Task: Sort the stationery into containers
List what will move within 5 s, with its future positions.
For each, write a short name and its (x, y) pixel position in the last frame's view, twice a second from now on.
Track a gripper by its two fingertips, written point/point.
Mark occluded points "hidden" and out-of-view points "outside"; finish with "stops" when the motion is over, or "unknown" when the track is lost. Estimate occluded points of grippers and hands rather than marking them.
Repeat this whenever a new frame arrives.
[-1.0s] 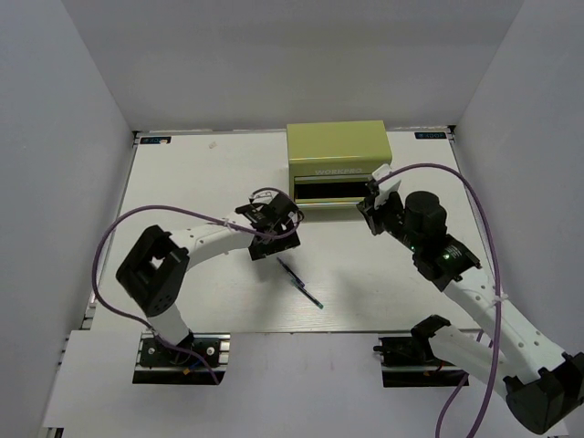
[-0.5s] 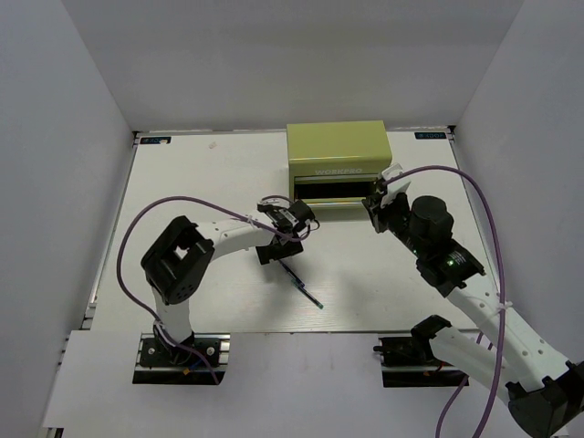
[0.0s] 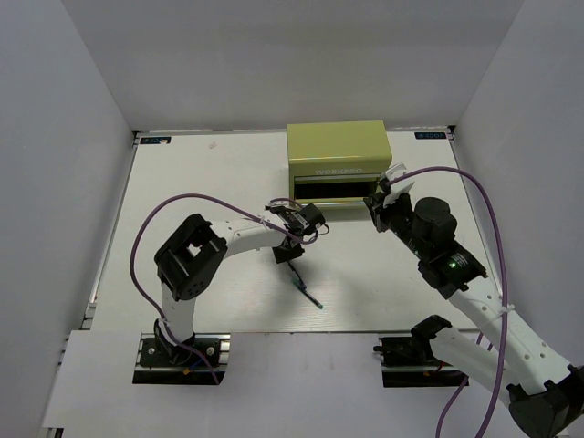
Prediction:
blue pen: (294, 272) (300, 253) (313, 230) (322, 221) hidden hidden hidden hidden hidden hidden hidden
robot's left gripper: (281, 260)/(288, 258) (291, 244)/(295, 243) (300, 206)/(304, 204) (325, 199)/(330, 200) (333, 193)/(335, 197) (343, 188)/(344, 192) (344, 180)/(345, 184) (338, 175)/(344, 197) (304, 156)/(327, 180) (227, 210)/(259, 224) (195, 210)/(230, 216)
robot's right gripper: (365, 197)/(368, 195) (355, 204)/(377, 191) (362, 201)/(375, 194) (365, 199)/(379, 191) (377, 194)/(394, 187) (385, 191)/(403, 186) (385, 191)/(403, 185) (380, 194)/(403, 186) (357, 210)/(378, 195) (313, 252)/(321, 230) (293, 292)/(299, 270)

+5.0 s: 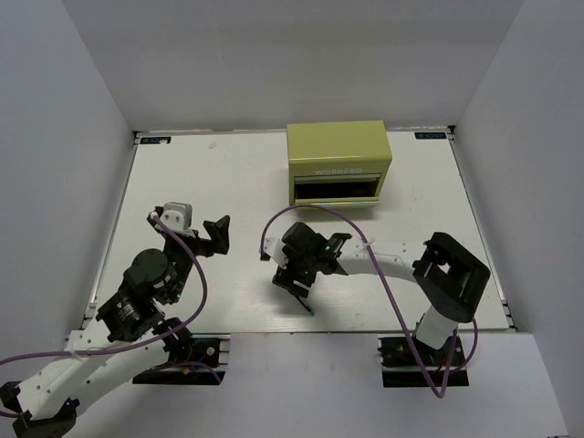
green pen: (297, 297) (297, 296) (305, 278) hidden hidden hidden hidden hidden hidden hidden hidden
robot's left gripper: (194, 209)/(229, 215) (199, 210)/(234, 217) (200, 210)/(235, 219) (203, 210)/(237, 220) (206, 211)/(239, 222) (206, 211)/(240, 222) (207, 211)/(240, 222) (207, 211)/(240, 222) (208, 211)/(241, 223) (208, 211)/(241, 223) (212, 212)/(245, 225)
robot's right gripper: (291, 292)/(297, 270) (289, 292)/(293, 277) (296, 274)/(296, 274) (327, 209)/(327, 209) (324, 193)/(324, 193) (323, 192)/(323, 189) (325, 188)/(325, 187) (324, 208)/(324, 208) (329, 203)/(329, 203) (332, 193)/(332, 193) (332, 201)/(337, 189)

